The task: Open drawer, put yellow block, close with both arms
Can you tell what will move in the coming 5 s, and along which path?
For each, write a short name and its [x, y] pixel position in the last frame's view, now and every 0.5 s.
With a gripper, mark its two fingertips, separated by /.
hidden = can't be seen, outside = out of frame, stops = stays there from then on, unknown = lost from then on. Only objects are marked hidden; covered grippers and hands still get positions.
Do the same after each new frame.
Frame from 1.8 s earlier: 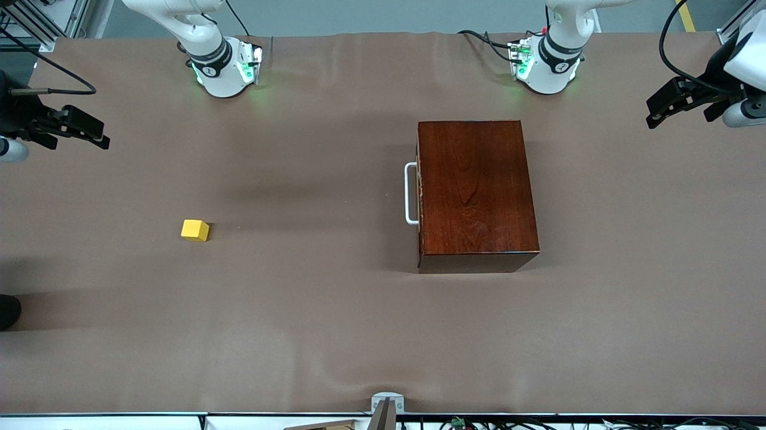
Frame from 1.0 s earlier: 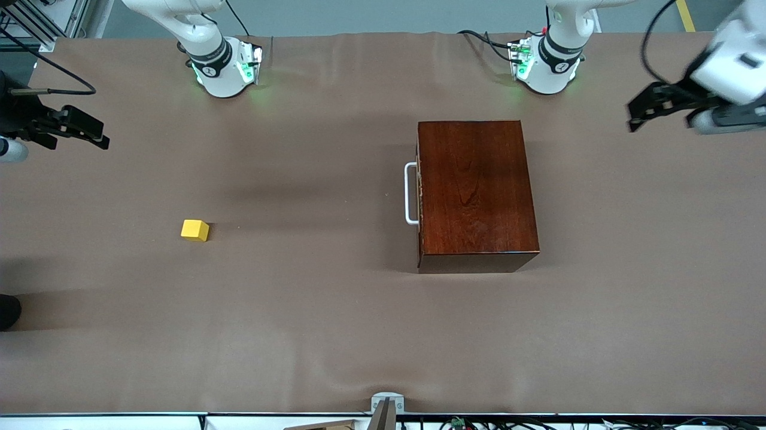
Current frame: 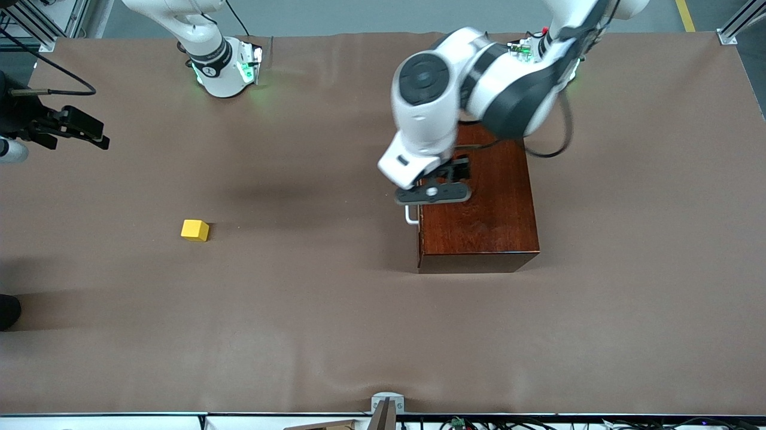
wooden drawer with white handle: [469, 195] [469, 195] [469, 195] [469, 195] [468, 195] [454, 195] [436, 195] [423, 195] [408, 195] [398, 195] [405, 195]
robot's left gripper: [412, 186]/[454, 183] [361, 195]/[398, 192] [370, 195]/[403, 189] [379, 192]/[411, 185] [381, 195]/[411, 188] [366, 196]/[396, 188] [343, 193]/[375, 185] [330, 193]/[362, 185] [314, 192]/[347, 184] [306, 191]/[339, 184] [321, 193]/[353, 181]
robot's right gripper: [58, 145]/[106, 145] [58, 145]/[106, 145] [58, 144]/[106, 144] [58, 144]/[106, 144] [58, 144]/[106, 144] [58, 144]/[106, 144] [58, 144]/[106, 144] [52, 144]/[99, 145] [56, 147]/[103, 148] [71, 170]/[116, 171] [90, 192]/[132, 194]

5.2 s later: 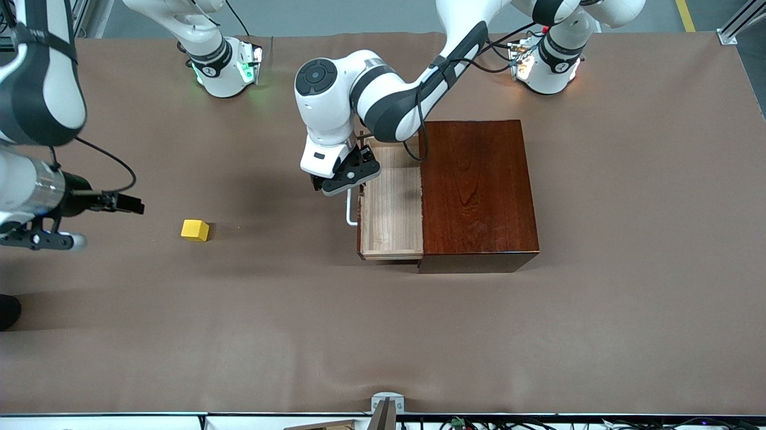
yellow block: [195, 231] [195, 231] [195, 231] [195, 231] [195, 229] [194, 226] [193, 223] [192, 217] [219, 203] [274, 186] [328, 169]
robot's left gripper: [330, 191]/[363, 177] [359, 180]/[398, 163] [505, 186]/[552, 164] [642, 165]/[699, 150] [701, 147]/[762, 135] [687, 131]/[746, 124] [678, 133]/[737, 128] [656, 139]/[712, 137] [639, 143]/[694, 143] stops
robot's right gripper: [100, 206]/[140, 208] [130, 226]/[165, 231] [154, 225]/[187, 230] [170, 226]/[201, 230] [176, 228]/[205, 230] [184, 229]/[201, 229] [180, 222]/[198, 222] [178, 215]/[198, 217] [208, 198]/[228, 204] [271, 165]/[289, 179] [319, 155]/[331, 173]

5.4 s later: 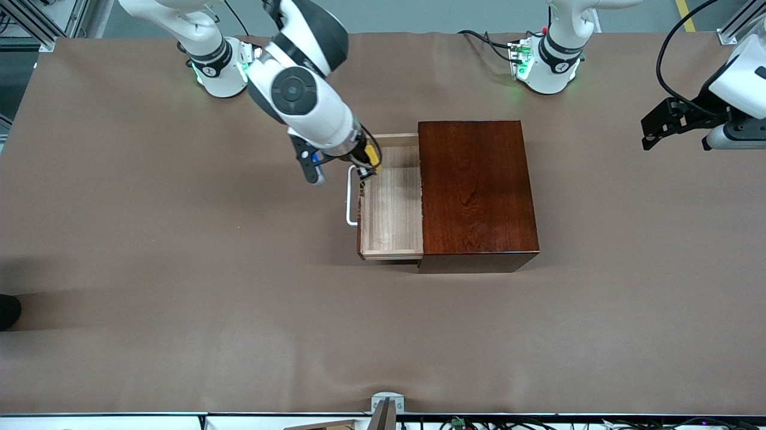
yellow block: [370, 156] [381, 164] [384, 174] [386, 178] [387, 181] [388, 183] [388, 183] [388, 183] [388, 183] hidden [388, 183]
robot's left gripper: [646, 146]/[702, 146] [647, 146]/[702, 146] [647, 148]/[702, 147] [649, 148]/[705, 147] [647, 147]/[702, 147] [643, 149]/[698, 149] [638, 150]/[694, 149] [583, 153]/[634, 147] [446, 182]/[488, 173] [340, 199]/[374, 188] [301, 194]/[333, 183]
robot's right gripper: [362, 151]/[370, 170] [378, 158]/[384, 178] [380, 169]/[385, 188] [386, 172]/[391, 190] [385, 173]/[390, 191] [383, 169]/[389, 199] [380, 175]/[385, 210] [328, 193]/[329, 233] [261, 192]/[270, 234] [214, 167]/[238, 203] [133, 156]/[172, 179]

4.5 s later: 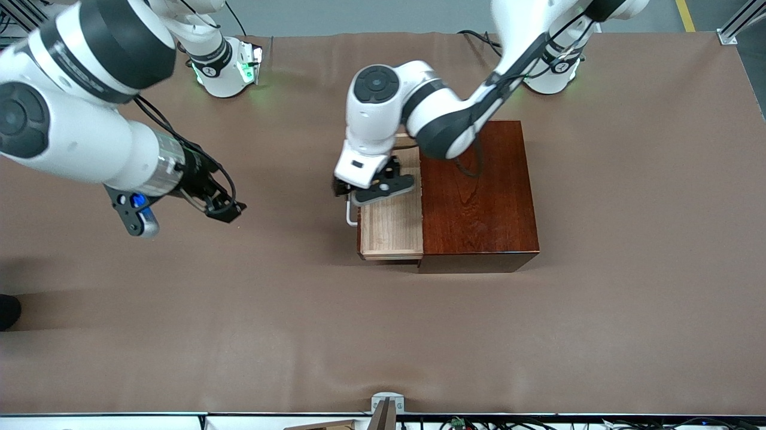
wooden drawer with white handle: [412, 195] [412, 195] [412, 195] [412, 195] [430, 195] [452, 195] [466, 195] stops
robot's left gripper: [346, 198]/[380, 187] [304, 195]/[336, 184] [280, 185]/[311, 174] [289, 192]/[317, 179] [317, 207]/[340, 187] [345, 216]/[363, 192] [389, 230]/[402, 202] [389, 231]/[402, 202] [415, 228]/[436, 195] [549, 212]/[585, 183] [644, 187]/[695, 173]
robot's right gripper: [218, 169]/[241, 206] [141, 156]/[179, 181] [76, 149]/[123, 157] [63, 155]/[110, 154] [65, 150]/[113, 144] [64, 150]/[111, 144] stops

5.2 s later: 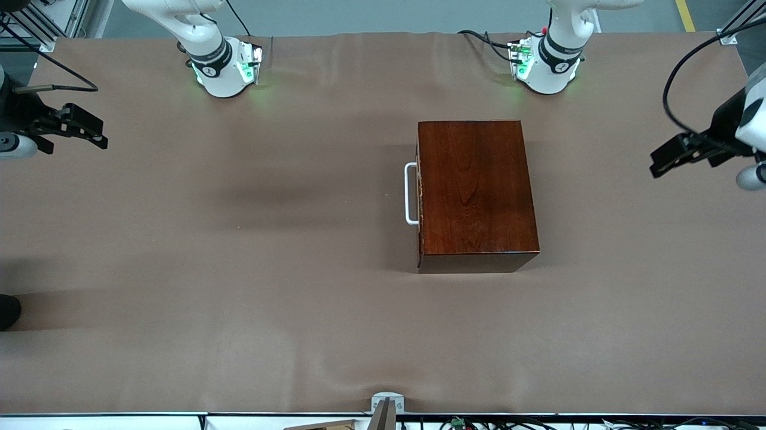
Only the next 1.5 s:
robot's left gripper: [655, 174]/[708, 163] [657, 129]/[711, 122] [648, 118]/[702, 114] [638, 121]/[690, 119]

